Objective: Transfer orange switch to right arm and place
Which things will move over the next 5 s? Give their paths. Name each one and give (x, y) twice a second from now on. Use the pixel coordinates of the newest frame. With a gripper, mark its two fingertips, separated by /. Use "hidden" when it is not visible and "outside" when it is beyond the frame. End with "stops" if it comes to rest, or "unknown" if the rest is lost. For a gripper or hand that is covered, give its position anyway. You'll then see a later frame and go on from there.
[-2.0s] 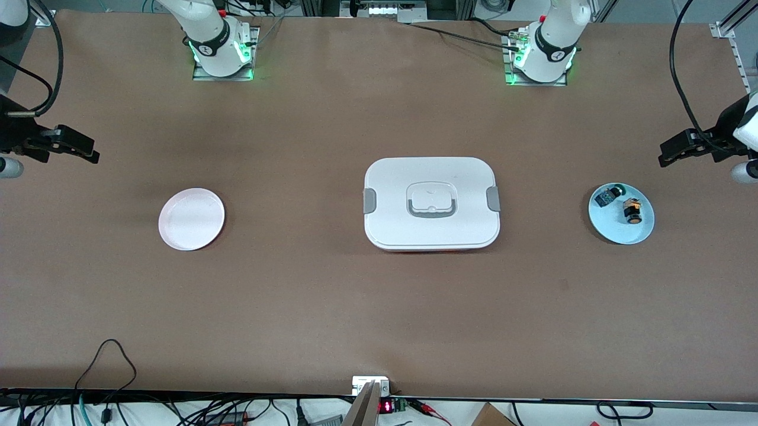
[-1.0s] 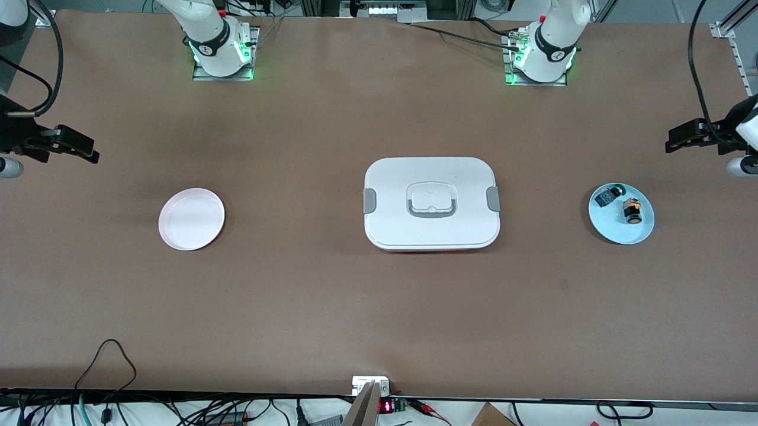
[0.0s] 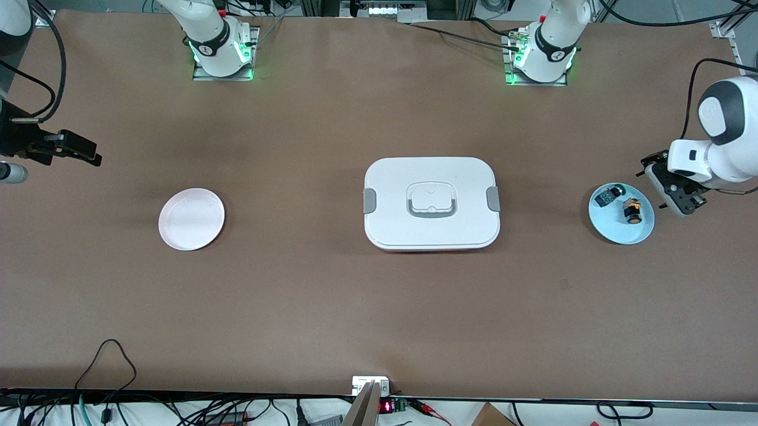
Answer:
orange and black switch: (632, 211) (632, 211) (632, 211) (632, 211) (632, 211) (632, 211) (632, 211) (632, 211) (627, 214) (610, 219) (563, 213)
robot's left gripper: (640, 176)/(661, 205) (641, 184)/(646, 216) (642, 191)/(641, 221) (642, 197)/(643, 226) (637, 200)/(639, 228) (635, 202)/(637, 229) (632, 203)/(633, 230) (631, 203)/(633, 230) (628, 207)/(629, 228) (609, 211)/(609, 233) (562, 201)/(562, 228)
robot's right gripper: (52, 161)/(98, 162) (52, 161)/(98, 162) (53, 161)/(98, 163) (61, 164)/(106, 164) (63, 164)/(107, 164) (112, 170)/(146, 166) (167, 180)/(187, 176) (226, 178)/(225, 169) (282, 191)/(270, 177) (322, 197)/(313, 181) (358, 181)/(353, 163)

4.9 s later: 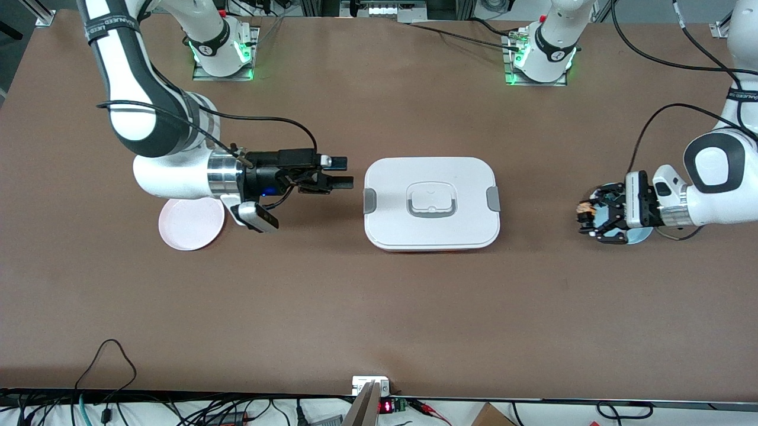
orange and black switch: (585, 218) (518, 203) (506, 196) (453, 192) (402, 188) (387, 191) (380, 193) stops
robot's left gripper: (581, 206)/(581, 231) (508, 187)/(508, 218) (499, 176)/(499, 212) (444, 169)/(445, 208) (390, 168)/(395, 205) (374, 169)/(380, 206) (369, 173)/(375, 209) stops
robot's right gripper: (354, 182)/(348, 165) (364, 181)/(362, 164) (367, 181)/(363, 165) (366, 182)/(363, 164) (366, 184)/(364, 166) (370, 189)/(368, 173) (381, 181)/(381, 166) (379, 184)/(377, 170) (380, 185)/(378, 170) (385, 182)/(383, 174) (385, 182)/(385, 176)

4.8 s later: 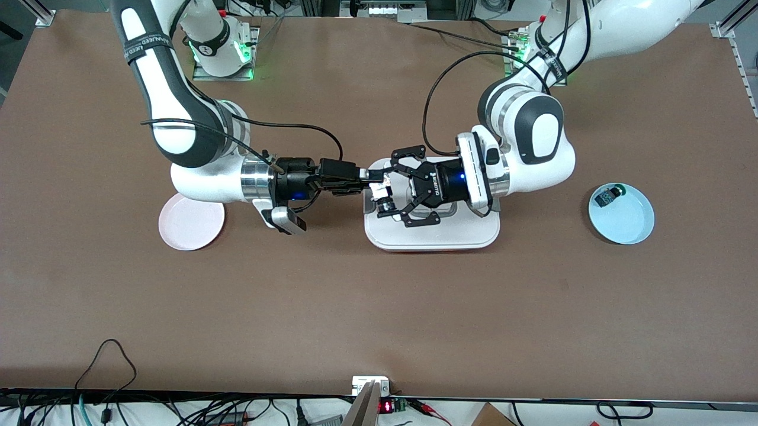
orange and black switch: (383, 198) (383, 198) (382, 199) (376, 203) (369, 206) (336, 215) (274, 223) (211, 216) (182, 223) (182, 227) (192, 220)
robot's left gripper: (370, 178)/(377, 214) (370, 178)/(377, 215) (370, 179)/(378, 215) (374, 176)/(385, 223) (387, 183)/(399, 231) (423, 184)/(436, 232) (489, 171)/(498, 227) (601, 140)/(599, 193) (622, 127)/(630, 178) (613, 106)/(643, 143) (610, 122)/(653, 138)
robot's right gripper: (385, 182)/(385, 176) (386, 182)/(385, 176) (386, 183)/(385, 177) (387, 182)/(386, 175) (381, 191)/(380, 183) (342, 203)/(341, 196) (275, 216)/(277, 208) (200, 213)/(205, 203) (155, 231)/(158, 218) (168, 232)/(170, 220) (183, 223)/(184, 212)

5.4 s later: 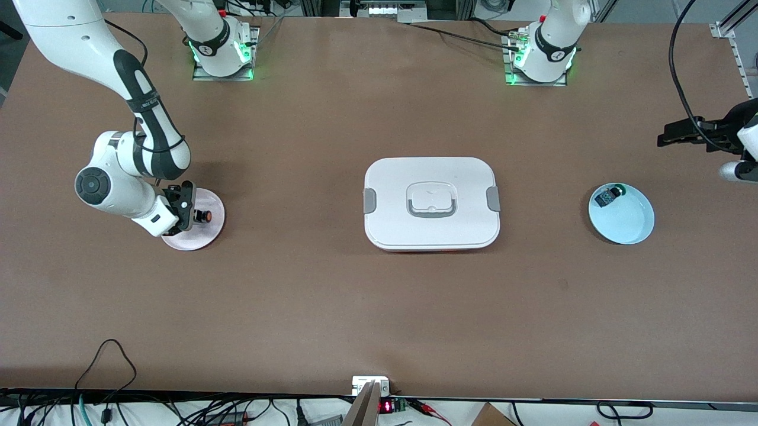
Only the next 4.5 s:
robot's left gripper: (659, 142)/(705, 147) (652, 163)/(699, 164) (653, 165)/(700, 165) (653, 165)/(700, 165) (655, 161)/(702, 161) (659, 162)/(706, 160) (662, 166)/(709, 165) (666, 167)/(714, 165) (657, 168)/(705, 167) unknown
robot's right gripper: (186, 223)/(187, 211) (171, 242)/(179, 211) (147, 244)/(170, 215) (140, 221)/(175, 204) (127, 185)/(166, 176) (65, 181)/(110, 179) (35, 182)/(84, 184) (40, 174)/(87, 177) (41, 164)/(87, 167) unknown

